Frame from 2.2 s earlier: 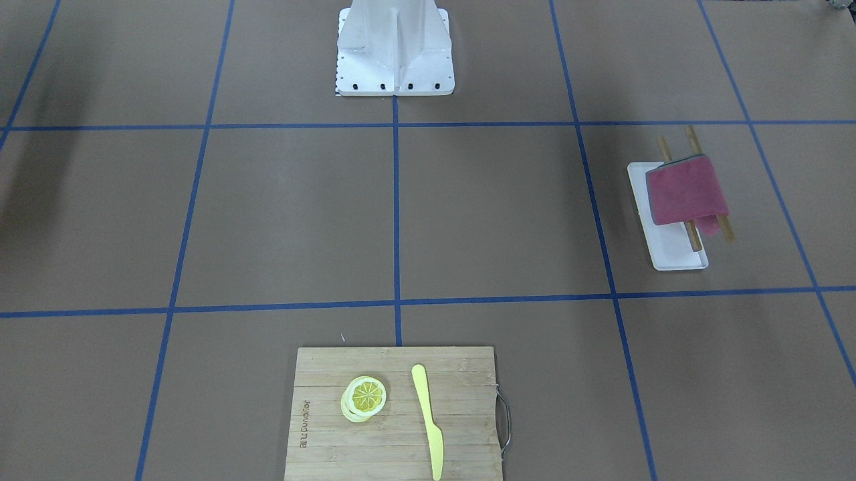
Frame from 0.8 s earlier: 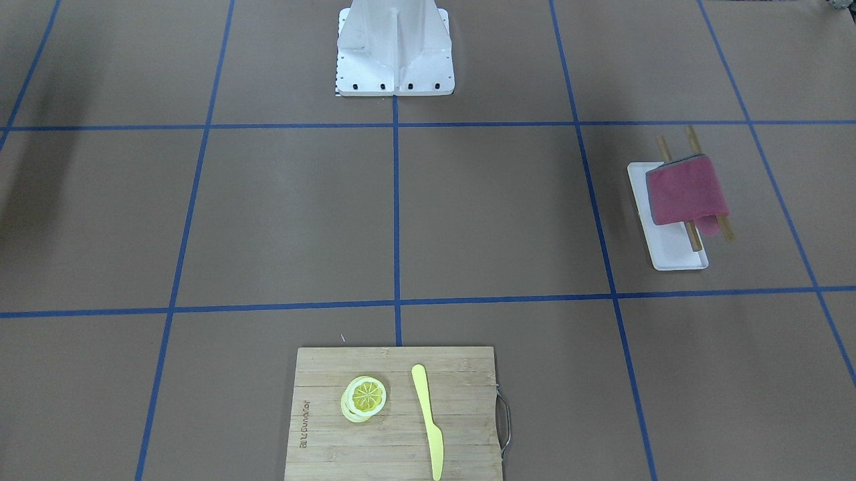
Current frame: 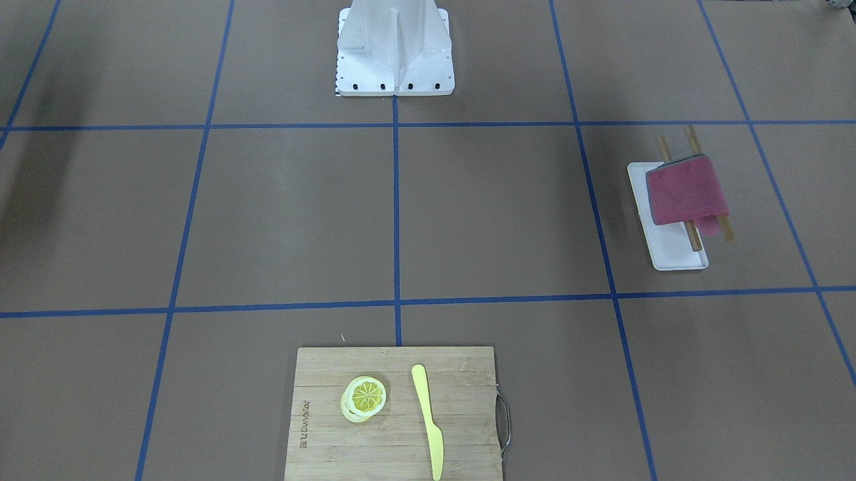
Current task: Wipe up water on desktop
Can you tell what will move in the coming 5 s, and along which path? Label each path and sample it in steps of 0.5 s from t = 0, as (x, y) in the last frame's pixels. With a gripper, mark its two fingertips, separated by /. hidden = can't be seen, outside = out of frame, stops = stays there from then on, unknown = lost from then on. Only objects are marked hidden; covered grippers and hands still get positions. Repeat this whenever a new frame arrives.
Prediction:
robot's left gripper: outside outside/(850, 156) outside/(817, 166) (815, 180)/(771, 175) (781, 188)/(741, 183) (768, 200)/(721, 198) (761, 199)/(717, 200) (733, 201)/(704, 203) (726, 202)/(708, 203) (727, 202)/(709, 203) (719, 202)/(716, 203)

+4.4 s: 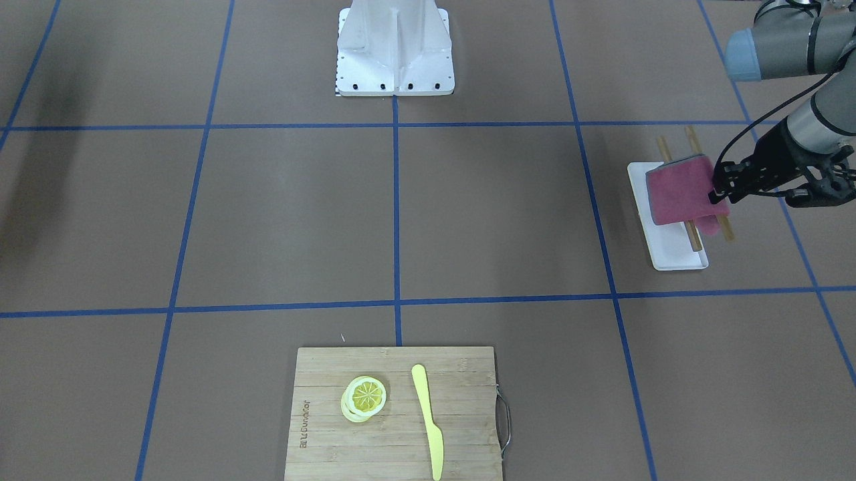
pink cloth: (686, 192) (686, 192) (687, 191) (690, 189) (647, 197) (581, 199) (521, 188) (462, 177) (417, 175) (395, 186) (385, 183)
robot's left gripper: (727, 202)/(708, 203) (723, 202)/(712, 203) (718, 201)/(717, 201) (707, 189)/(707, 189) (665, 191)/(665, 191) (592, 185)/(592, 185) (489, 165)/(489, 165) (436, 157)/(436, 157) (404, 162)/(404, 162) (387, 178)/(386, 178) (380, 175)/(379, 175)
robot's right gripper: outside outside outside outside outside outside (104, 172)/(53, 199) (209, 158)/(161, 191) (304, 137)/(259, 173) (369, 112)/(322, 150) (393, 103)/(345, 139)

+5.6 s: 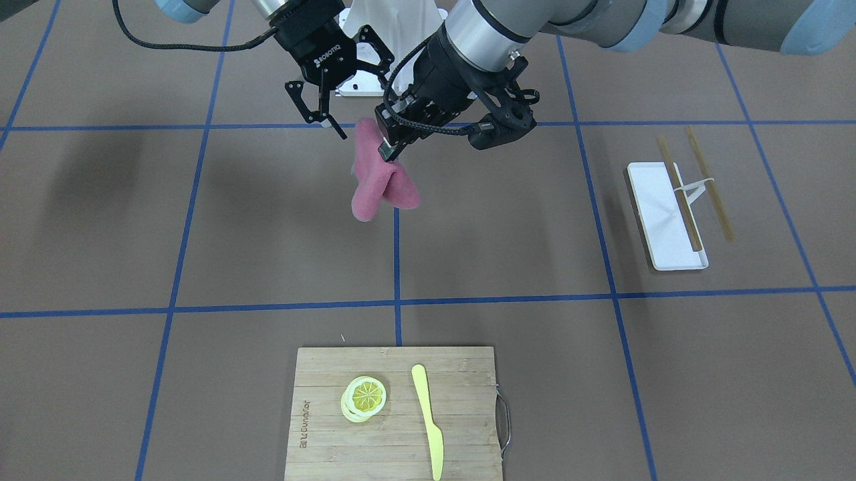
pink cloth: (379, 175) (377, 167) (376, 163) (375, 160) (376, 159) (366, 167) (345, 182) (334, 193) (305, 202) (247, 211) (190, 219)
robot's left gripper: (375, 161)/(374, 161) (372, 156)/(372, 156) (370, 152)/(370, 152) (367, 145)/(366, 145) (366, 143)/(366, 143) (376, 136)/(363, 139) (457, 149)/(413, 156) (490, 160)/(447, 168) (497, 160)/(456, 168) (523, 164)/(483, 172) (605, 188)/(564, 191)
robot's right gripper: (393, 107)/(344, 142) (387, 117)/(333, 147) (390, 116)/(338, 144) (383, 126)/(356, 141) (372, 134)/(369, 135) (364, 136)/(362, 138) (341, 161)/(338, 162) (335, 182)/(333, 183) (270, 193)/(268, 194) (148, 191)/(146, 191) (148, 201)/(145, 201)

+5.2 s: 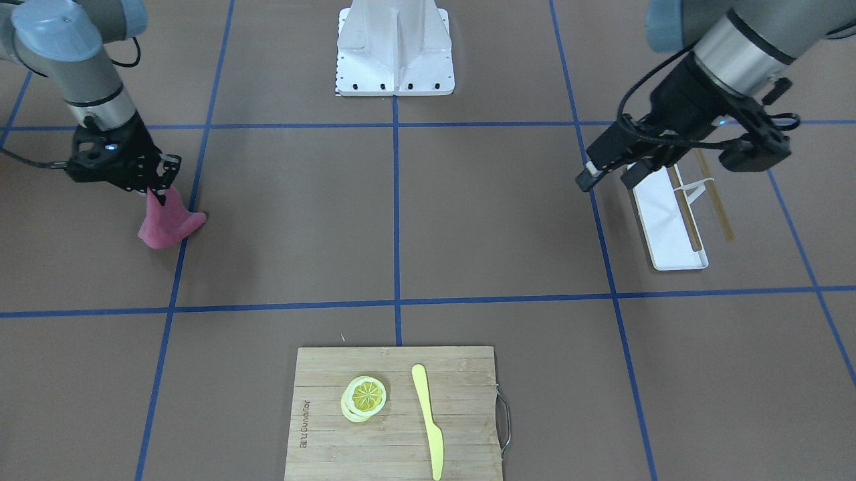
pink cloth: (167, 222) (208, 211) (248, 200) (188, 198) (164, 194) (238, 182) (210, 172) (181, 162) hidden hidden hidden
robot's left gripper: (660, 193)/(619, 194) (800, 211)/(752, 204) outside/(826, 206) outside/(841, 208) outside/(854, 207) outside outside outside outside outside outside
robot's right gripper: (191, 204)/(188, 204) (308, 172)/(306, 172) (306, 173)/(304, 173) (154, 183)/(151, 183) (147, 181)/(144, 181) (282, 166)/(279, 166) (336, 144)/(334, 144) (222, 133)/(219, 133) (59, 145)/(56, 145) outside outside

